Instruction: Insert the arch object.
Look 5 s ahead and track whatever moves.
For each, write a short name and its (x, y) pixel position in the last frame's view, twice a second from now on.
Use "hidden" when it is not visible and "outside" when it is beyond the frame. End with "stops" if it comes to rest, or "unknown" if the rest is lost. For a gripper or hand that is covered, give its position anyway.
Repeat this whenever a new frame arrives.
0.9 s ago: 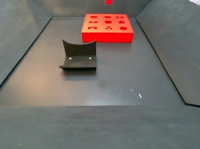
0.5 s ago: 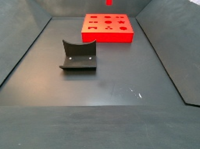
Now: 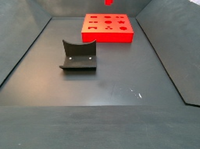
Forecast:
red arch peg: (109, 2) (109, 2) (108, 3) (106, 5) (101, 7) (99, 7) (93, 9) (90, 11) (92, 12) (93, 13) (92, 14)

